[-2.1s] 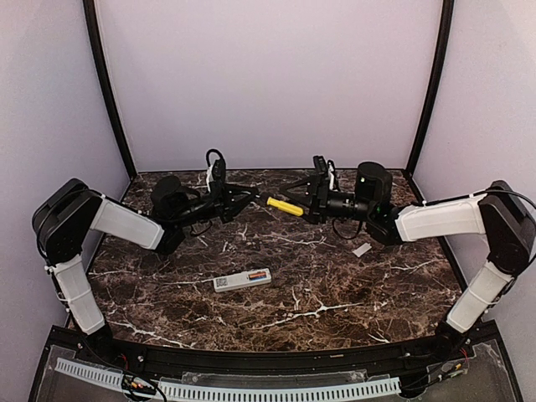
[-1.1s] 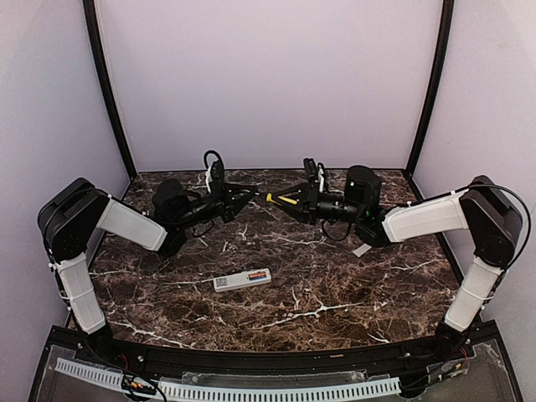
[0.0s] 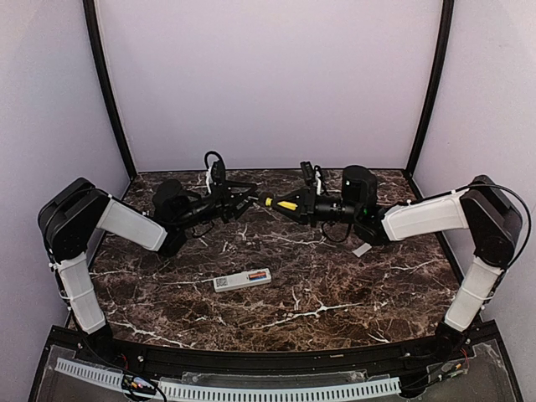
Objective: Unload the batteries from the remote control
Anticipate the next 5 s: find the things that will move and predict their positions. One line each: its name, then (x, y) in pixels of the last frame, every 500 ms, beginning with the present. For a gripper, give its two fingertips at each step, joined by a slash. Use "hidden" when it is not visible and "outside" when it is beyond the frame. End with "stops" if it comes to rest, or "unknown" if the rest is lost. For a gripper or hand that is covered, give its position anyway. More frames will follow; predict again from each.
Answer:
yellow-handled screwdriver: (277, 203) (284, 200) (299, 203) (309, 200) (318, 199) (326, 200) (330, 202) (333, 202) stops
robot's left gripper: (257, 196)/(256, 187) (248, 216)/(251, 204) (209, 217)/(229, 213) (177, 222)/(206, 229) (205, 250)/(227, 267) (220, 268)/(238, 286) (226, 279)/(242, 294) (234, 283)/(249, 298) (224, 291)/(240, 305) (220, 291)/(237, 304) (225, 293)/(241, 305)
robot's right gripper: (272, 204)/(273, 206) (282, 201)/(284, 203) (296, 204)/(299, 205) (304, 202)/(307, 203) (317, 198)/(320, 199) (323, 200)/(327, 201) (326, 203)/(330, 204) (330, 201)/(334, 202) stops

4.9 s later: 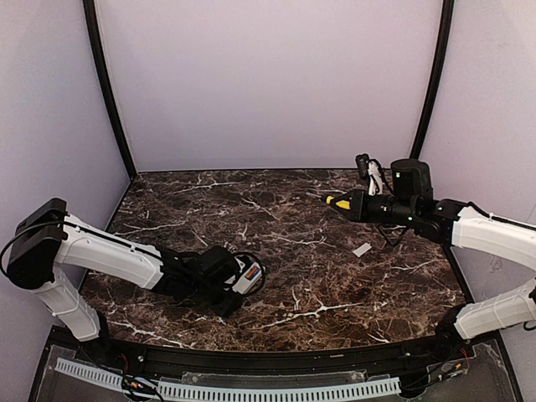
yellow-handled screwdriver: (335, 202) (335, 203) (336, 203) (337, 208) (337, 204) (334, 204) (319, 208) (312, 211) (311, 207) (315, 213) (321, 226)
white remote control: (240, 284) (241, 284) (243, 281) (244, 261) (240, 239) (257, 232) (268, 227) (270, 225) (272, 230) (276, 238) (279, 252)
orange battery: (250, 271) (251, 271) (252, 268) (254, 248) (248, 223) (265, 217) (277, 212) (280, 210) (283, 216) (288, 224) (292, 240)
blue battery: (253, 273) (254, 273) (255, 271) (256, 249) (252, 224) (268, 218) (281, 213) (284, 212) (286, 217) (291, 227) (295, 242)
robot's left gripper: (225, 293)/(241, 305) (228, 292)/(239, 300) (227, 289)/(238, 298) (228, 269)/(240, 278) (224, 248)/(236, 256) (241, 244)/(254, 252) (254, 238)/(267, 246) (256, 237)/(268, 245) (257, 239)/(269, 247) (260, 247)/(271, 257) (262, 257)/(272, 268)
robot's right gripper: (332, 202)/(336, 203) (332, 203)/(336, 204) (334, 204)/(337, 204) (336, 208)/(339, 208) (334, 204)/(338, 205) (332, 205)/(335, 206) (315, 207)/(318, 209) (306, 213)/(310, 215) (306, 207)/(310, 208) (312, 215)/(316, 215) (318, 227)/(322, 226)

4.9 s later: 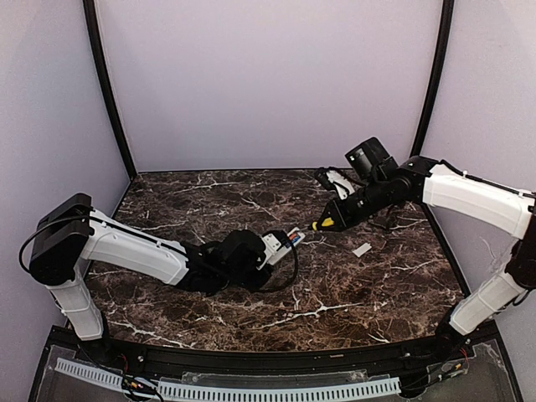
yellow-handled screwdriver: (321, 224) (325, 239) (322, 255) (322, 262) (322, 262) (322, 261) (320, 260) (319, 262) (314, 266) (313, 268) (318, 260)
white remote control: (279, 250) (280, 274) (278, 286) stops
orange battery: (292, 237) (292, 264) (292, 277) stops
blue battery: (295, 240) (294, 267) (293, 280) stops
robot's left gripper: (262, 257)/(272, 268) (262, 278)/(270, 290) (261, 289)/(268, 301) stops
robot's right gripper: (318, 227)/(322, 226) (323, 241)/(327, 239) (320, 260)/(324, 259) (319, 266)/(323, 265) (320, 265)/(324, 264) (321, 263)/(325, 261) (319, 264)/(323, 262) (318, 265)/(322, 263) (312, 268)/(316, 267) (311, 272)/(314, 271) (317, 262)/(321, 261)

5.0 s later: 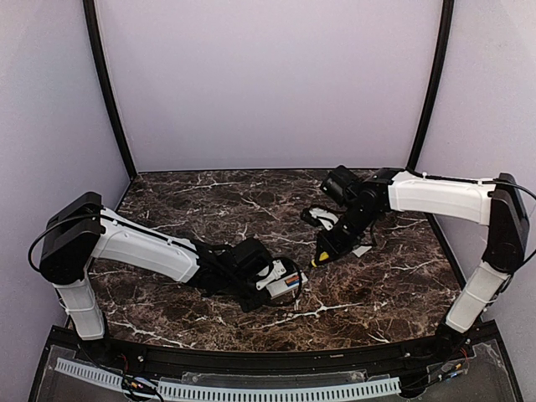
orange battery: (291, 279) (291, 279) (291, 279) (291, 279) (291, 279) (291, 279) (291, 279) (290, 279) (289, 280) (286, 282) (280, 289)
robot's left gripper: (261, 289)/(268, 300) (261, 289)/(268, 300) (261, 289)/(268, 300) (261, 289)/(268, 300) (261, 289)/(268, 301) (261, 289)/(268, 301) (261, 289)/(268, 300) (260, 288)/(267, 300) (259, 288)/(265, 300) (252, 287)/(257, 300) (252, 287)/(256, 300)

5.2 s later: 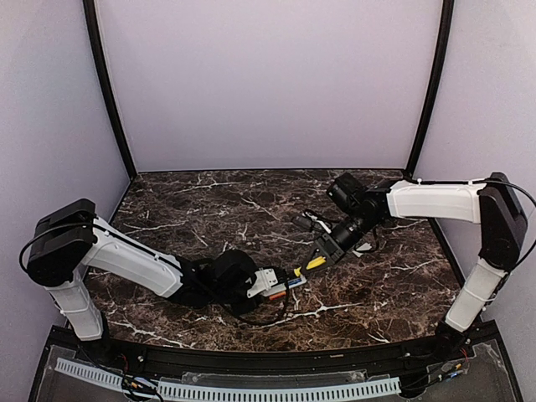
yellow-handled screwdriver: (305, 268) (305, 269) (313, 263) (313, 259) (316, 248) (317, 236) (321, 216) (314, 204) (300, 214) (297, 224) (295, 230)
white remote control: (277, 286) (278, 286) (275, 284) (273, 281) (270, 275) (269, 267) (258, 248) (253, 228) (257, 236) (257, 248) (256, 248)
orange battery: (277, 295) (294, 341) (308, 365) stops
blue battery: (293, 282) (294, 282) (290, 279) (288, 277) (285, 272) (284, 266) (272, 248) (268, 227) (271, 236) (271, 250) (270, 250)
robot's left gripper: (259, 284)/(263, 297) (259, 284)/(264, 297) (254, 285)/(260, 299) (253, 281)/(258, 294) (249, 274)/(253, 289) (248, 263)/(251, 278) (237, 246)/(239, 261) (235, 215)/(237, 230) (240, 229)/(241, 244) (237, 240)/(238, 256) (237, 240)/(237, 256)
robot's right gripper: (301, 272)/(302, 272) (302, 273)/(303, 272) (309, 268)/(311, 267) (312, 262)/(314, 261) (313, 252)/(316, 250) (315, 240)/(317, 238) (317, 220)/(320, 217) (313, 200)/(314, 196) (298, 222)/(299, 217) (295, 231)/(296, 227) (295, 235)/(296, 230)

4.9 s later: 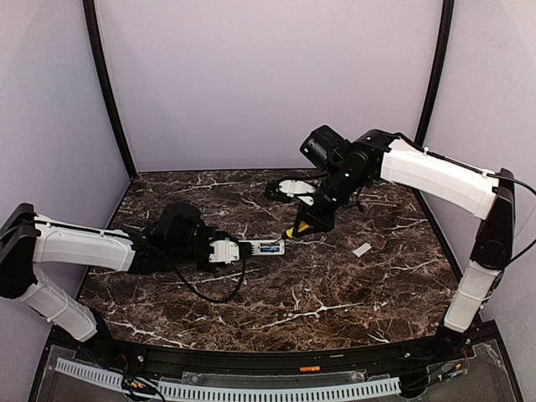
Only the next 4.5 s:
yellow-handled screwdriver: (295, 230) (295, 231) (292, 237) (289, 243) (288, 247) (286, 245) (285, 243) (285, 244) (289, 246) (289, 249)
white remote control: (255, 248) (256, 249) (256, 253) (255, 257) (255, 261) (254, 258) stops
blue battery: (270, 250) (270, 252) (271, 256) (269, 261) (269, 265) (267, 262) stops
robot's right gripper: (295, 235)/(295, 231) (295, 236)/(296, 231) (292, 242)/(293, 238) (289, 248)/(290, 243) (288, 252)/(289, 248) (286, 251)/(287, 247) (285, 248)/(286, 244) (287, 249)/(289, 244) (292, 250)/(294, 246) (290, 253)/(291, 248)

